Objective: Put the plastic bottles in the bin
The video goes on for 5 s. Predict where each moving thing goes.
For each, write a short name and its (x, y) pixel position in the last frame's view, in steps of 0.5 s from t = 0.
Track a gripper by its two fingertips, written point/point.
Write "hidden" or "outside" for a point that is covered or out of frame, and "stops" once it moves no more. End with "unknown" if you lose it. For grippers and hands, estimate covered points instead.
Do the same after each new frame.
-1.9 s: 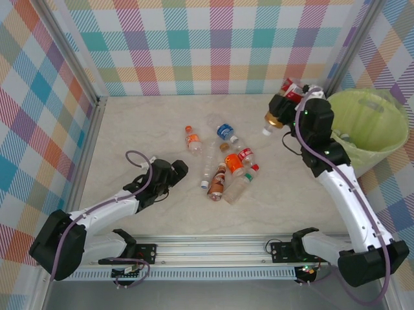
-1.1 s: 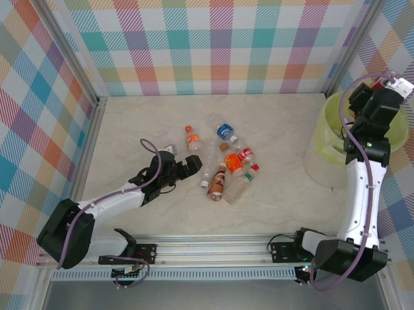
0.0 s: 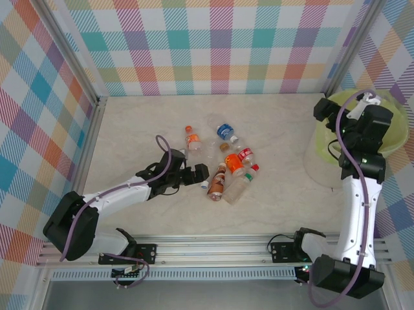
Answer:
clear unlabelled bottle with white cap: (209, 163) (209, 163) (208, 162) (208, 159) (208, 156) (213, 147) (222, 138) (225, 138) (251, 128) (325, 101) (356, 106)
robot's left gripper: (187, 177)/(206, 173) (191, 179)/(211, 177) (196, 170)/(214, 168) (200, 169)/(212, 169) (199, 166)/(207, 166) (211, 153)/(217, 153) (217, 145)/(221, 146) (217, 146)/(224, 148) (204, 145)/(220, 146) (197, 151)/(214, 151) (194, 152)/(212, 151)
robot's right gripper: (323, 101)/(347, 113) (280, 117)/(300, 120) (257, 123)/(275, 126) (248, 125)/(267, 127) (246, 123)/(265, 125) (228, 127)/(244, 130) (212, 121)/(227, 122) (215, 122)/(224, 123) (239, 111)/(249, 114) (327, 81)/(342, 88) (375, 82)/(392, 93)

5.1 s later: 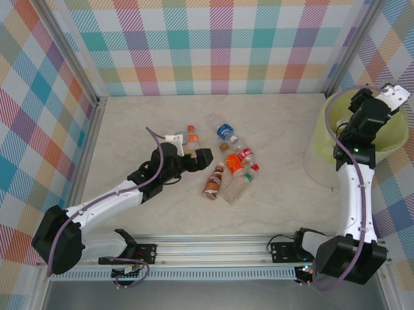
clear unlabelled bottle with white cap: (360, 108) hidden hidden hidden hidden hidden (352, 138) stops
small bottle with orange cap: (193, 141) (193, 141) (193, 141) (193, 141) (193, 141) (193, 141) (193, 140) (199, 138) (207, 135) (213, 138) (213, 137)
robot's left gripper: (192, 153)/(210, 151) (185, 155)/(203, 151) (180, 156)/(199, 150) (173, 161)/(192, 152) (176, 158)/(196, 151) (180, 151)/(200, 148) (186, 151)/(197, 150) (190, 158)/(200, 157) (202, 150)/(209, 149) (209, 154)/(215, 154) (209, 153)/(215, 153)
robot's right gripper: (375, 87)/(390, 99) (369, 107)/(385, 122) (369, 103)/(389, 125) (312, 90)/(329, 103) (270, 113)/(286, 120) (251, 120)/(267, 125) (251, 118)/(267, 123) (247, 120)/(263, 127) (229, 121)/(245, 127) (215, 115)/(228, 123) (206, 127)/(214, 131)

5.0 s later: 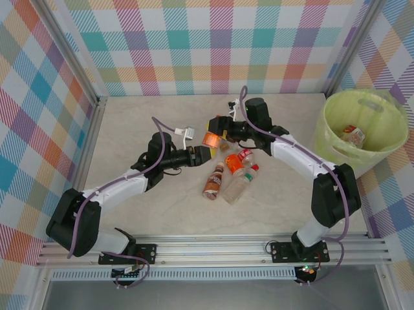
small bottle with orange cap: (213, 137) (224, 130) (295, 111) (335, 110) (359, 115) hidden hidden (345, 134) stops
robot's left gripper: (209, 153)/(215, 153) (207, 154)/(218, 152) (201, 158)/(215, 155) (202, 161)/(216, 157) (199, 164)/(214, 160) (195, 163)/(212, 159) (194, 166)/(213, 164) (195, 181)/(216, 187) (197, 186)/(217, 196) (202, 190)/(217, 198) (207, 189)/(218, 195)
robot's right gripper: (206, 127)/(214, 131) (219, 119)/(228, 121) (288, 98)/(303, 102) (356, 83)/(373, 92) (356, 97)/(372, 108) (329, 95)/(351, 109) (269, 103)/(289, 106) (255, 115)/(274, 119) stops

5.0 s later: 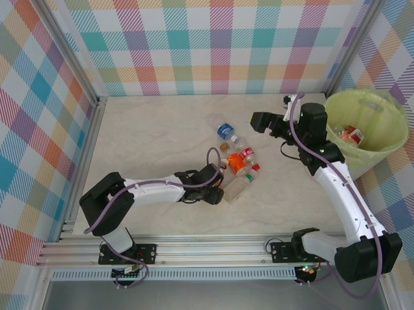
brown coffee bottle: (217, 180) (213, 159) (212, 140) (219, 140) (220, 140) (223, 135) (250, 130) (306, 116) (358, 108) hidden hidden
robot's left gripper: (207, 189)/(218, 195) (207, 173)/(217, 176) (214, 155)/(221, 157) (221, 156)/(226, 159) (223, 155)/(227, 158) (218, 154)/(228, 158) (204, 158)/(220, 157) (202, 163)/(219, 162) (202, 163)/(220, 162) stops
robot's right gripper: (252, 115)/(271, 118) (249, 116)/(266, 119) (242, 116)/(255, 117) (230, 121)/(240, 121) (216, 121)/(222, 122) (220, 116)/(224, 116) (252, 110)/(260, 112) (300, 84)/(312, 84) (378, 87)/(390, 94) (381, 104)/(397, 115) (362, 104)/(389, 122)

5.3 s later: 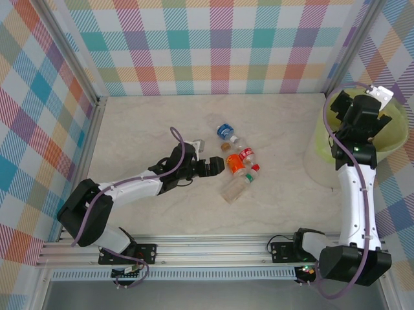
brown coffee bottle: hidden (383, 141) (383, 141) (383, 141) (383, 141) (383, 141) (383, 141) (383, 141) (383, 141) (381, 140) (374, 135)
cola bottle with red cap: (246, 154) (246, 154) (246, 154) (246, 154) (246, 154) (254, 148) (272, 129) hidden hidden hidden (351, 123)
robot's left gripper: (205, 165)/(222, 163) (205, 167)/(222, 164) (199, 167)/(217, 163) (190, 168)/(208, 162) (189, 168)/(207, 161) stops
robot's right gripper: (350, 96)/(378, 112) (305, 91)/(329, 98) (261, 111)/(281, 117) (239, 148)/(257, 148) (239, 151)/(254, 150) (248, 144)/(261, 143) (264, 121)/(279, 121) (322, 94)/(339, 98) (365, 87)/(382, 96) (373, 86)/(402, 102) (359, 87)/(388, 103)

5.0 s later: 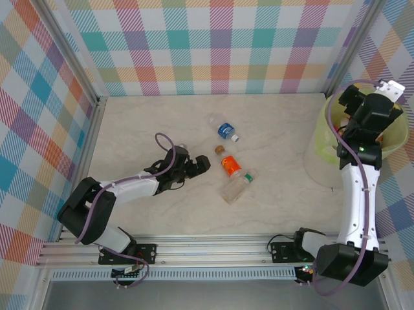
clear bottle with green neck band: (238, 187) (238, 187) (238, 187) (238, 187) (239, 186) (243, 185) (253, 174) (266, 150) (296, 115) (341, 98) (371, 105)
robot's left gripper: (188, 171)/(206, 163) (190, 174)/(207, 166) (189, 175)/(207, 166) (187, 174)/(205, 165) (184, 173)/(202, 163) (184, 173)/(202, 163) (184, 173)/(201, 163) (185, 176)/(202, 165) (186, 175)/(203, 164) (188, 175)/(205, 164) (194, 162)/(214, 155)
robot's right gripper: (359, 87)/(389, 103) (294, 93)/(317, 96) (250, 138)/(271, 144) (230, 177)/(253, 183) (229, 188)/(251, 195) (236, 191)/(251, 194) (246, 180)/(259, 183) (258, 152)/(271, 154) (275, 110)/(289, 111) (335, 91)/(352, 95) (371, 106)/(388, 113)

